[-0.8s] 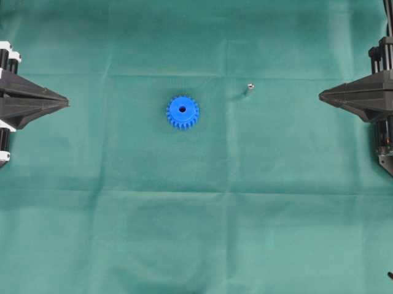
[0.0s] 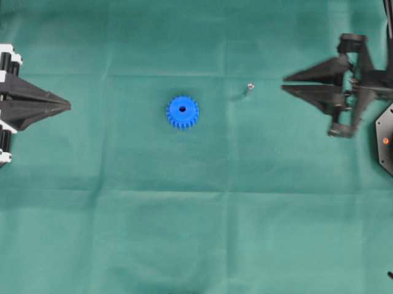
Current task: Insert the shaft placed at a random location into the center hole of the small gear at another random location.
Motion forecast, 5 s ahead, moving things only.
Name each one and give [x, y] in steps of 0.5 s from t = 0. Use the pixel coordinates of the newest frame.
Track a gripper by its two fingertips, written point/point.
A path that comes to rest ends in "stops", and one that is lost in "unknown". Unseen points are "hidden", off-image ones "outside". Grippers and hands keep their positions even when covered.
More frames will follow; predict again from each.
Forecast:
small metal shaft: [249, 89] [249, 89] [249, 89] [249, 89] [247, 85] [247, 79] [232, 83] [204, 92] [181, 99] [180, 100] [178, 101]
robot's right gripper: [278, 89]/[280, 73] [248, 98]/[256, 64] [240, 101]/[250, 70] [244, 86]/[246, 82] [242, 85]/[244, 81] [244, 73]/[245, 68] [229, 80]/[230, 75] [189, 93]/[190, 88] [172, 97]/[173, 92] [173, 99]/[174, 94] [171, 100]/[171, 95]

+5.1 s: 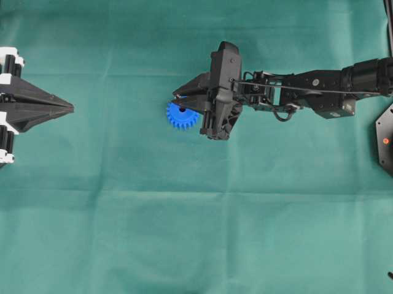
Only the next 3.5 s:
small metal shaft: [178, 101] [179, 103] [180, 104] [180, 105] [180, 105] [181, 106] [182, 108] [182, 108]
robot's right gripper: [171, 100]/[171, 95] [172, 101]/[172, 95] [172, 106]/[172, 100] [171, 106]/[172, 100] [171, 104]/[172, 99] [173, 105]/[174, 99] [175, 108]/[176, 103] [175, 108]/[176, 103]

